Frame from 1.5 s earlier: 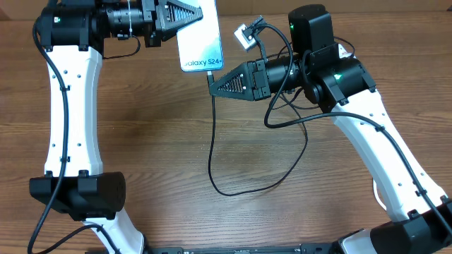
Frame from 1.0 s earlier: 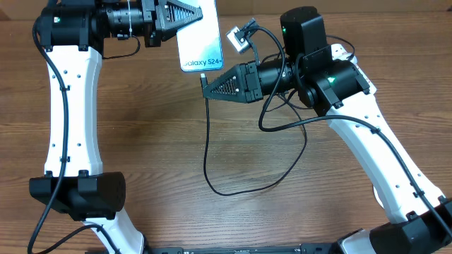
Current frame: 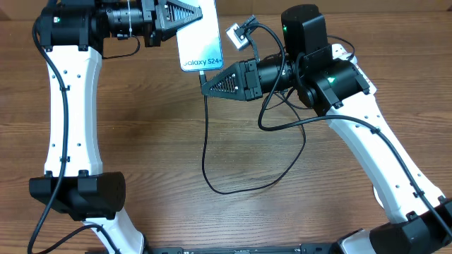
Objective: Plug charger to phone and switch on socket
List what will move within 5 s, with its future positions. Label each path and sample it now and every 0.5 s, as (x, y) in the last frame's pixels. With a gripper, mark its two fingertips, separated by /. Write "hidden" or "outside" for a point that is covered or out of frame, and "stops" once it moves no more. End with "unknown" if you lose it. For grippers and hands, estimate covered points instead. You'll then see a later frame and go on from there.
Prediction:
blue-screen smartphone: (198, 31) (198, 31) (198, 30) (198, 30) (198, 30) (197, 30) (197, 32) (197, 34) (197, 37) (202, 47) (209, 64)
black charger cable plug: (203, 79) (204, 78) (205, 78) (206, 77) (205, 77) (201, 78) (202, 80) (202, 82) (203, 85) (207, 92) (211, 103)
robot's left gripper: (198, 16)/(198, 16) (198, 16)/(198, 16) (198, 16)/(198, 16) (198, 16)/(198, 16) (198, 15)/(198, 15) (198, 15)/(198, 15) (198, 18)/(198, 17) (199, 20)/(199, 20) (197, 21)/(197, 21) (196, 24)/(196, 24) (200, 46)/(200, 46)
robot's right gripper: (205, 90)/(205, 90) (205, 90)/(205, 90) (206, 91)/(206, 91) (211, 88)/(211, 88) (208, 87)/(208, 87) (204, 86)/(204, 86) (203, 88)/(203, 88) (205, 87)/(205, 87) (204, 85)/(207, 85) (207, 78)/(222, 82) (215, 88)/(240, 92)

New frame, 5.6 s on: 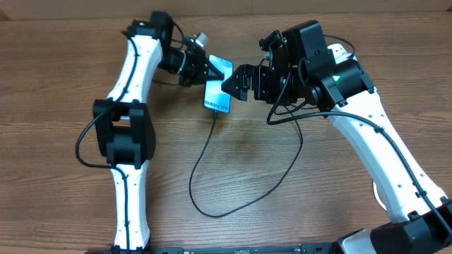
blue-screen smartphone: (218, 84) (218, 93) (221, 98) (222, 99) (221, 98) (221, 98) (220, 100) stops
black charger cable plug: (215, 116) (212, 123) (216, 127) (217, 127) (217, 127) (216, 127) (215, 129) stops
robot's left gripper: (221, 78)/(221, 78) (221, 88)/(221, 88) (226, 94)/(226, 93) (226, 93)/(226, 92) (224, 92)/(225, 92) (223, 92)/(225, 92) (217, 97)/(224, 93) (203, 100)/(218, 97) (189, 100)/(207, 96) (158, 65)/(188, 61) (123, 92)/(169, 84)
robot's right gripper: (226, 88)/(256, 92) (230, 87)/(261, 91) (230, 85)/(261, 89) (230, 85)/(261, 89) (230, 87)/(261, 90) (230, 87)/(261, 91) (234, 89)/(265, 93) (235, 89)/(268, 93) (239, 89)/(272, 93) (243, 87)/(278, 91) (245, 87)/(279, 91)

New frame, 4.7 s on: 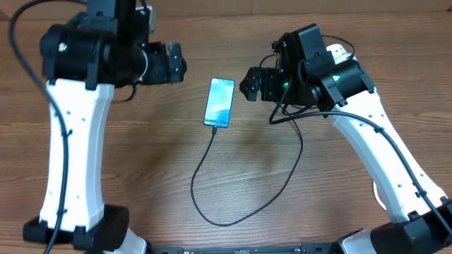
robot's left gripper: (139, 76)/(181, 70) (120, 96)/(168, 89) (112, 135)/(159, 123) (117, 128)/(161, 116) (121, 125)/(165, 113) stops
robot's right gripper: (244, 87)/(279, 91) (245, 88)/(280, 92) (246, 85)/(280, 89) (289, 52)/(324, 64) (355, 10)/(388, 31) (351, 22)/(382, 42) (370, 16)/(402, 37) (383, 30)/(415, 49) (389, 51)/(415, 72) (368, 65)/(392, 85) (362, 68)/(384, 89)

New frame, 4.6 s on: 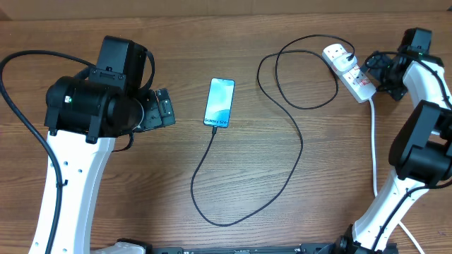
robot's right gripper: (366, 68)/(389, 88) (362, 68)/(383, 89) (361, 68)/(382, 90) (361, 68)/(381, 90) (360, 68)/(380, 89) (359, 67)/(379, 88) (362, 65)/(380, 88) (359, 66)/(380, 88) (359, 68)/(380, 90) (358, 68)/(379, 89) (355, 71)/(376, 92)

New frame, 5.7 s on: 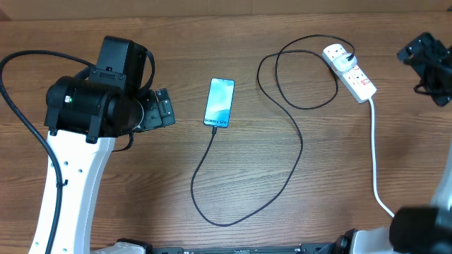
robot's right gripper: (404, 53)/(431, 84) (370, 72)/(405, 98) (365, 113)/(402, 134) (364, 124)/(402, 146) (361, 134)/(400, 156) (358, 135)/(396, 156) (350, 138)/(387, 157) (331, 141)/(367, 145) (323, 142)/(359, 141) (318, 143)/(355, 138) (314, 145)/(351, 138)

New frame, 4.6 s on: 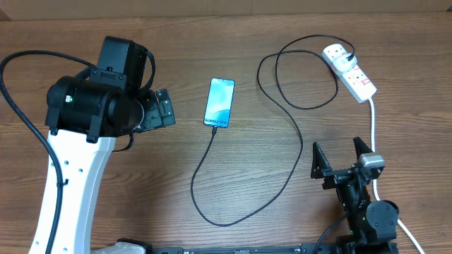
robot's left gripper: (121, 126)/(164, 114) (121, 126)/(164, 114) (121, 126)/(164, 113) (121, 126)/(164, 113) (121, 126)/(164, 114) (118, 126)/(162, 116) (120, 121)/(162, 111) (125, 131)/(165, 125) (126, 145)/(164, 143) (133, 141)/(170, 144) (136, 144)/(173, 148)

